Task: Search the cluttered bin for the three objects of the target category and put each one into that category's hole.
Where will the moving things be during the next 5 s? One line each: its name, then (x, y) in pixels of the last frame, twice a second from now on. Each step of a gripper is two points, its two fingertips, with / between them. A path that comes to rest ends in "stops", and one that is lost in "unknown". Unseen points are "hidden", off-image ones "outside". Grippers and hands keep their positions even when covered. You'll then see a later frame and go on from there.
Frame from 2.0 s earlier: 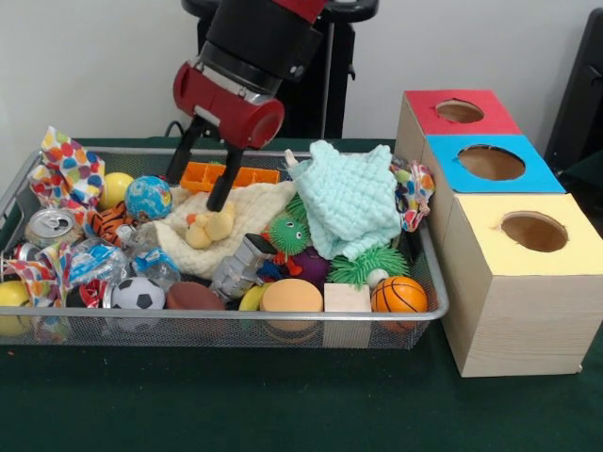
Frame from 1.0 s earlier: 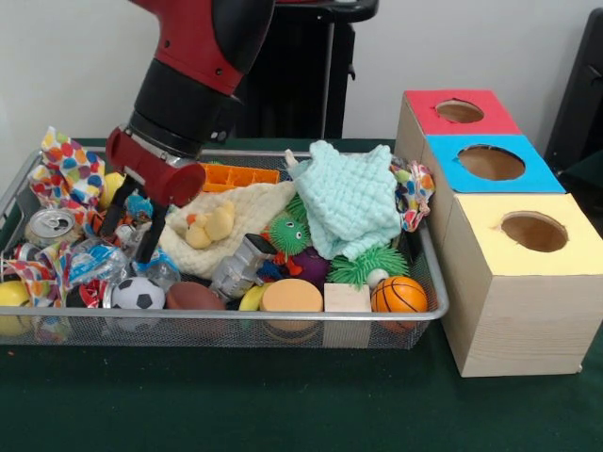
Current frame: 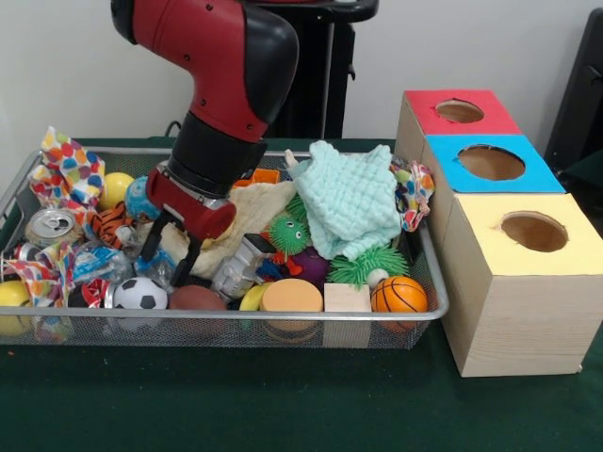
crushed clear bottle with blue label: (151, 260) (142, 254) (134, 252) stops
crumpled blue-labelled plastic bottle: (100, 265) (94, 261) (89, 260) stops
yellow plush duck: (211, 226) (210, 226) (209, 229) (208, 234) (209, 240) stops
gripper: (168, 279)/(143, 260) (159, 278)/(136, 259) (130, 271)/(125, 267) (111, 272)/(108, 270) (131, 259)/(131, 258) (133, 222)/(133, 222) (127, 208)/(127, 208) (158, 248)/(158, 248) (204, 261)/(177, 245) (225, 267)/(196, 251) (194, 263)/(166, 246)

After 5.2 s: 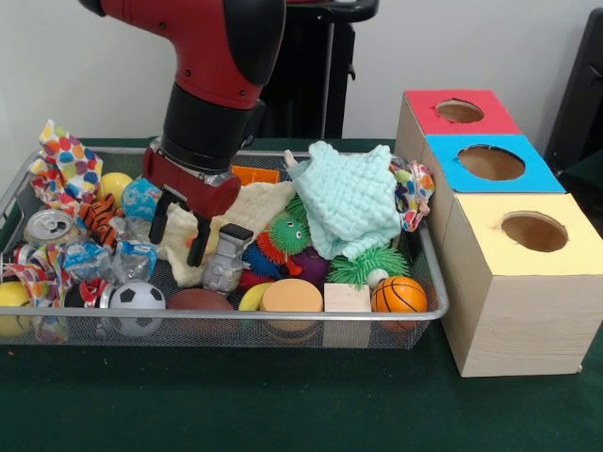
crushed clear bottle with blue label: (133, 251) (133, 251) (138, 253) (138, 254) (136, 255) (130, 258) (130, 262) (124, 260) (120, 255) (122, 253) (134, 254)
blue globe ball: (144, 201) (144, 201) (142, 199) (135, 195) stops
gripper: (195, 264)/(167, 247) (177, 262)/(150, 244) (175, 266)/(150, 249) (173, 256)/(148, 237) (163, 249)/(139, 230) (153, 256)/(129, 237) (151, 268)/(127, 249) (152, 280)/(126, 263) (143, 271)/(117, 254) (142, 265)/(114, 248) (150, 264)/(124, 249)

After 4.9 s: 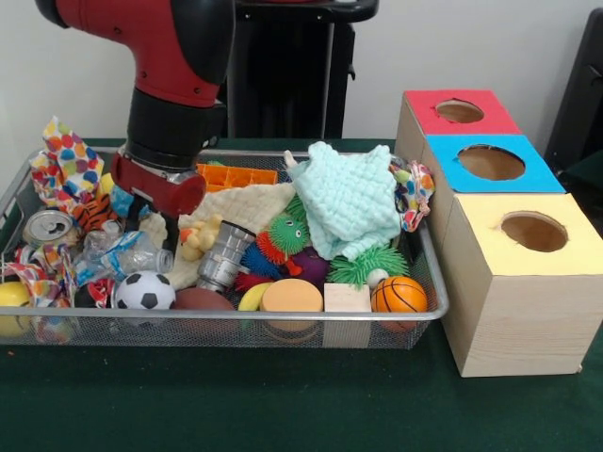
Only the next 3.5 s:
crushed clear bottle with blue label: (127, 253) (161, 259) (167, 262) (167, 262) (167, 263) (168, 268) (174, 274) (180, 275)
crumpled blue-labelled plastic bottle: (92, 269) (103, 268) (106, 268) stops
yellow plush duck: (201, 237) (202, 237) (205, 232) (206, 231) (206, 231) (206, 231) (212, 232) (219, 233)
small soccer ball: (145, 298) (142, 308) stops
gripper: (152, 264)/(126, 249) (197, 246)/(169, 230) (208, 220)/(182, 203) (181, 218)/(154, 200) (159, 227)/(132, 209) (151, 261)/(123, 247) (166, 261)/(136, 253) (194, 265)/(185, 264)

